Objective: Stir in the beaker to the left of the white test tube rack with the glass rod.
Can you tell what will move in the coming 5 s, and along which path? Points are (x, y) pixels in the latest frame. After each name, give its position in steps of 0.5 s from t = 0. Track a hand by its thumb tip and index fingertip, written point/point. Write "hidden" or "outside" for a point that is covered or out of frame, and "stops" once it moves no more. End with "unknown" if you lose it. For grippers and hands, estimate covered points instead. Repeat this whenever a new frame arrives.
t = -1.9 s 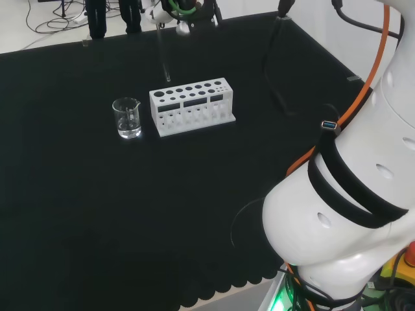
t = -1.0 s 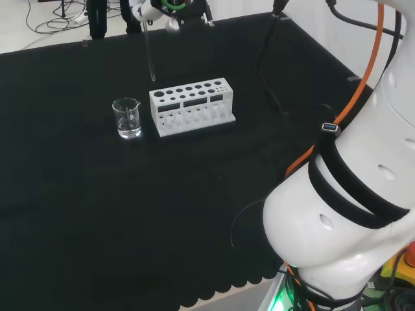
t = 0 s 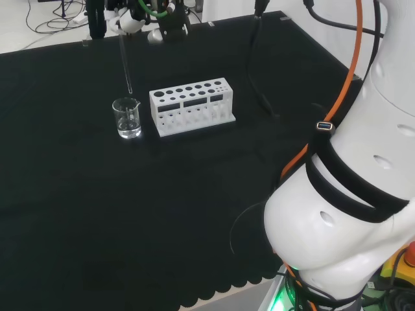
glass rod: (123, 52) (121, 61) (119, 68) (119, 72) (119, 76) (124, 82) (122, 87) (114, 90) (116, 86) (125, 82) (125, 87)
robot hand: (124, 28)/(115, 27) (121, 34)/(112, 33) (118, 40)/(110, 39) (118, 46)/(110, 45) (119, 51)/(110, 51) (124, 58)/(115, 59) (122, 63)/(113, 64) (113, 67)/(105, 68) (116, 63)/(107, 64) (126, 59)/(118, 60) (126, 62)/(118, 64)

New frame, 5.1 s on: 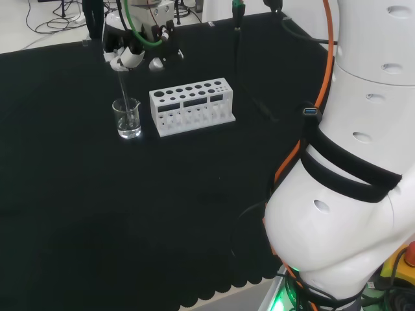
glass rod: (123, 88) (113, 84) (121, 80) (131, 83) (126, 87) (117, 87) (121, 86) (124, 85) (114, 91) (112, 89) (115, 86)
robot hand: (124, 64)/(116, 65) (114, 60)/(106, 62) (122, 56)/(113, 57) (134, 59)/(125, 61) (127, 63)/(119, 65) (119, 63)/(110, 65) (122, 62)/(114, 64) (126, 61)/(117, 63) (114, 67)/(106, 69) (111, 65)/(103, 67) (116, 62)/(108, 64)

